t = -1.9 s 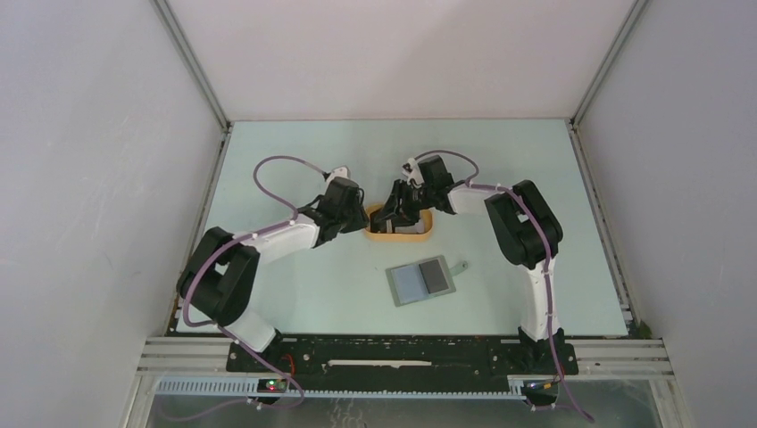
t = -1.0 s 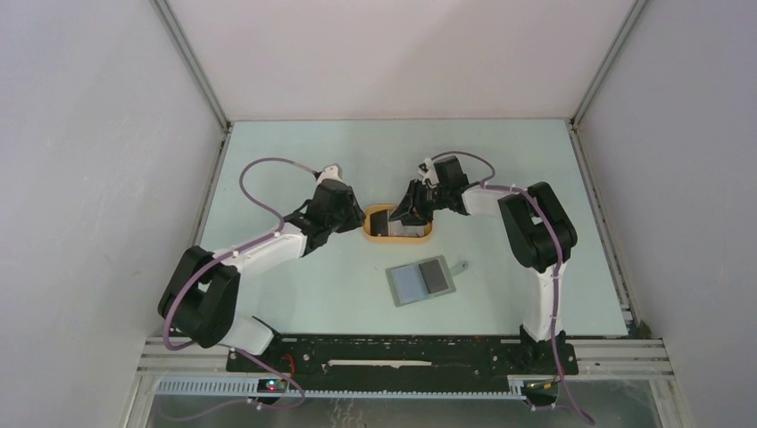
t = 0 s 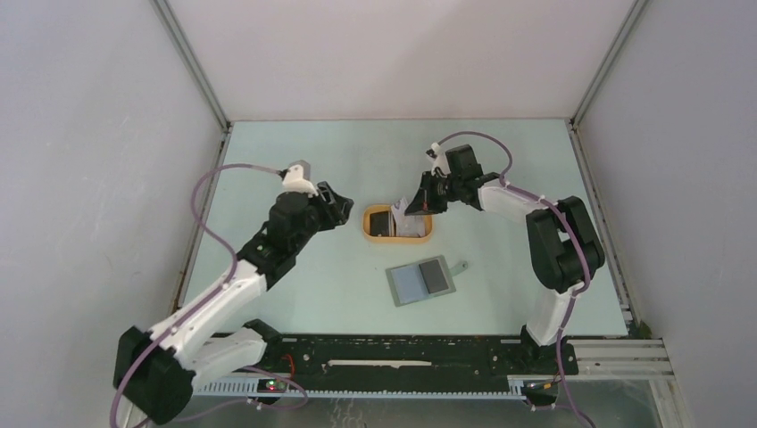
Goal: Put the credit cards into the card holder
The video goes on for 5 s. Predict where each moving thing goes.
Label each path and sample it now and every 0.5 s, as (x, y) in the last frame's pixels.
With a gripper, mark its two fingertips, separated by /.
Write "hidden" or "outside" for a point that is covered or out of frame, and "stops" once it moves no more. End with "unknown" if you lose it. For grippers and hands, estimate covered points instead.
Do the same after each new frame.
white credit card: (405, 216) (413, 223) (415, 240) (415, 238) (414, 243) (411, 258) (410, 271) (410, 276) stops
robot's left gripper: (336, 204)/(350, 201) (341, 222)/(360, 218) (373, 235)/(384, 237) (397, 229)/(401, 230) (406, 231)/(406, 231) (399, 247)/(399, 247) (401, 260)/(401, 260) (401, 263)/(401, 263) stops
robot's right gripper: (407, 212)/(407, 212) (420, 219)/(420, 219) (422, 237)/(422, 237) (421, 235)/(421, 235) (421, 240)/(420, 236) (444, 257)/(445, 247) (445, 274)/(447, 264) stops

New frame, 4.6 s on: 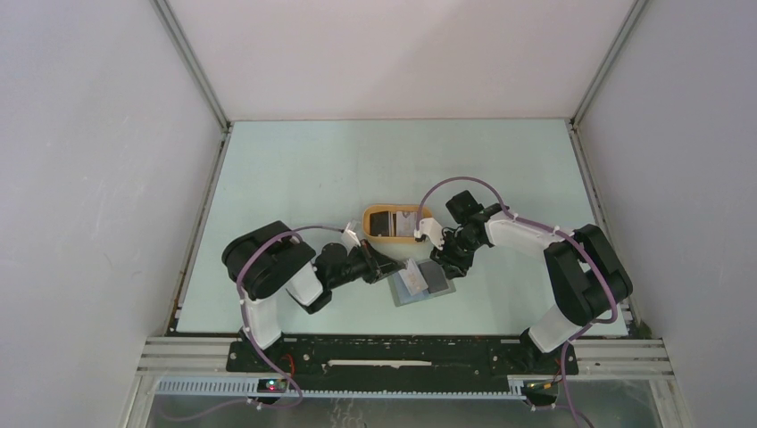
white credit card: (413, 278) (412, 280) (415, 278) (417, 279) (420, 280) (420, 281) (421, 281) (423, 281) (426, 281) stops
robot's right gripper: (447, 278)/(449, 268) (447, 278)/(449, 268) (447, 277)/(449, 268) (447, 277)/(449, 268) (447, 277)/(449, 268) (447, 277)/(449, 267) (446, 277)/(449, 267) (445, 274)/(448, 263) (413, 287)/(413, 287) stops

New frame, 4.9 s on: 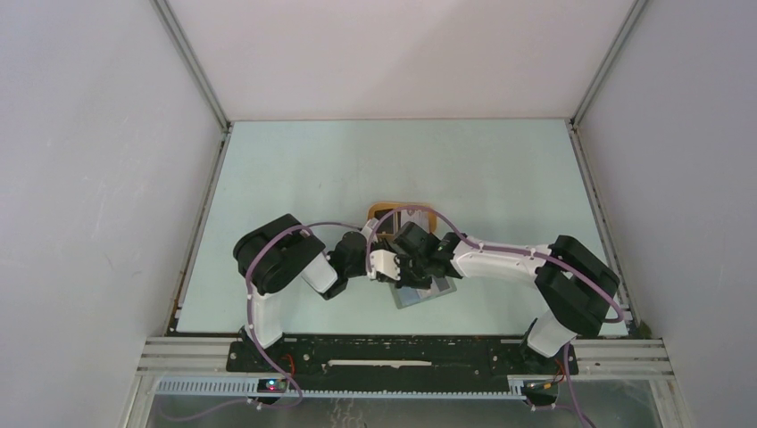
white credit card: (431, 280) (434, 279) (434, 272) (435, 266) stops
robot's left gripper: (416, 270)/(417, 268) (416, 270)/(418, 268) (416, 270)/(418, 267) (407, 261)/(411, 260) (363, 224)/(376, 226) (311, 196)/(344, 197) (335, 212)/(358, 205) (358, 220)/(374, 213) (365, 223)/(376, 218) stops
robot's right gripper: (409, 284)/(409, 284) (422, 279)/(422, 279) (433, 274)/(433, 274) (445, 249)/(445, 247) (441, 188)/(444, 182) (410, 180)/(417, 164) (388, 204)/(403, 205) (384, 214)/(397, 215) (385, 215)/(400, 217) (381, 216)/(396, 219) (380, 215)/(393, 221)

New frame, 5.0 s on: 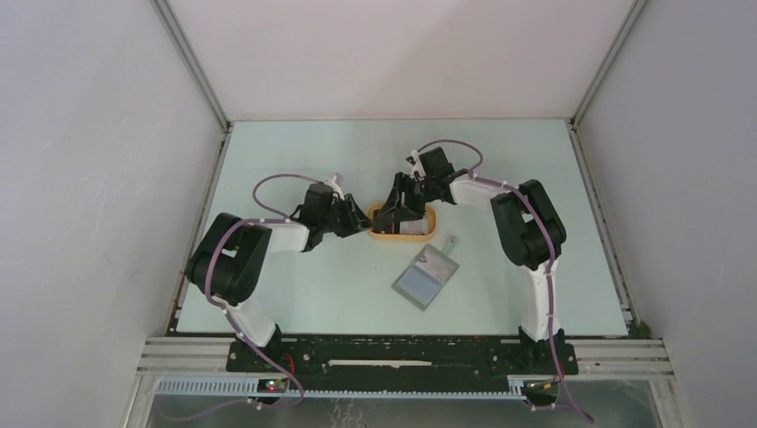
black credit card: (383, 220) (382, 220) (379, 219) (378, 219) (381, 219) (384, 218) (389, 217) (394, 216) (401, 213) (408, 224) (412, 245)
robot's left gripper: (368, 227)/(374, 224) (367, 227)/(373, 225) (367, 227)/(372, 225) (368, 227)/(373, 225) (368, 227)/(374, 225) (368, 227)/(373, 225) (368, 227)/(373, 225) (368, 227)/(373, 225) (366, 221)/(373, 218) (358, 219)/(366, 217) (384, 242)/(391, 248)
robot's right gripper: (380, 215)/(392, 221) (378, 212)/(389, 218) (376, 209)/(385, 215) (372, 219)/(379, 224) (374, 221)/(383, 226) (378, 218)/(386, 223) (385, 216)/(392, 221) (396, 221)/(396, 221) (403, 209)/(403, 209) (410, 223)/(410, 223) (414, 246)/(414, 246)

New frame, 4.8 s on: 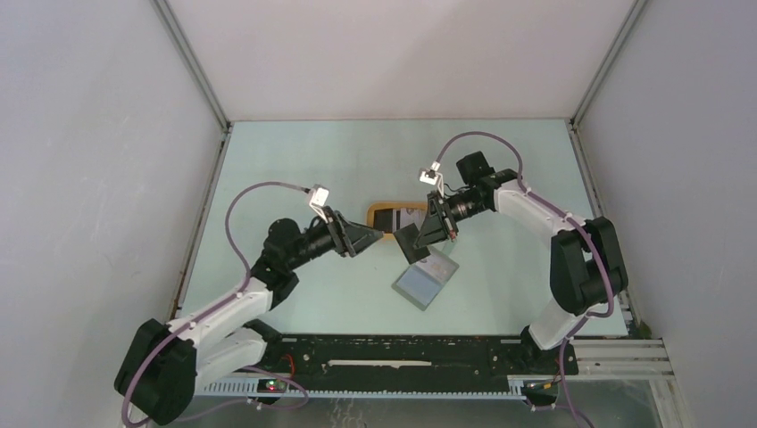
black credit card: (412, 244) (413, 248) (412, 251) (413, 255) (414, 259) (417, 261) (418, 262) (429, 258) (436, 261) (435, 268) (434, 275)
robot's left gripper: (374, 229)/(381, 233) (396, 249)/(402, 256) (405, 256)/(409, 261) (414, 261)/(414, 261) (415, 267)/(415, 267) (417, 269)/(417, 269) (417, 267)/(418, 269) (400, 266)/(406, 273) (390, 292)/(397, 299) (389, 286)/(398, 294) (382, 280)/(392, 287)
robot's right gripper: (414, 245)/(414, 245) (415, 250)/(415, 250) (414, 253)/(414, 253) (413, 255)/(413, 255) (421, 248)/(418, 240) (419, 247)/(417, 243) (417, 245)/(417, 245) (429, 242)/(429, 242) (436, 244)/(436, 244) (437, 252)/(437, 252) (431, 262)/(431, 262)

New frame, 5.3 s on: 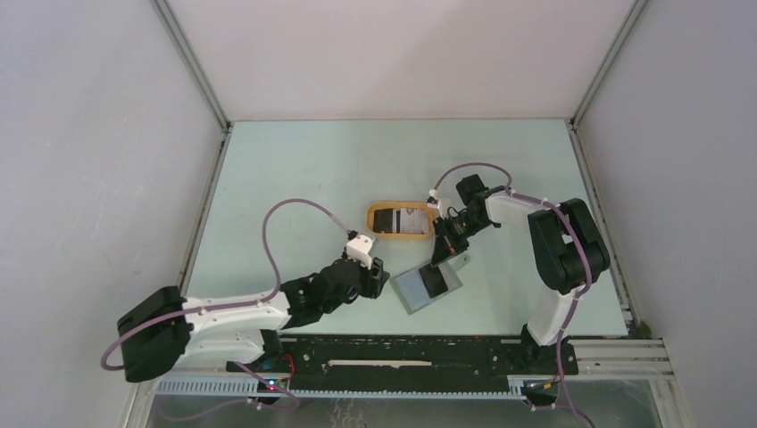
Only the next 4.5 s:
robot's left gripper: (374, 266)/(388, 273) (373, 267)/(387, 273) (381, 279)/(391, 283) (386, 290)/(392, 292) (391, 293)/(396, 295) stops
robot's right gripper: (432, 264)/(432, 264) (431, 264)/(431, 264) (426, 268)/(426, 268) (425, 269)/(425, 269) (424, 270)/(424, 270) (421, 273)/(421, 273) (421, 275)/(425, 274) (425, 278)/(432, 273) (430, 283)/(436, 277) (432, 292)/(438, 288)

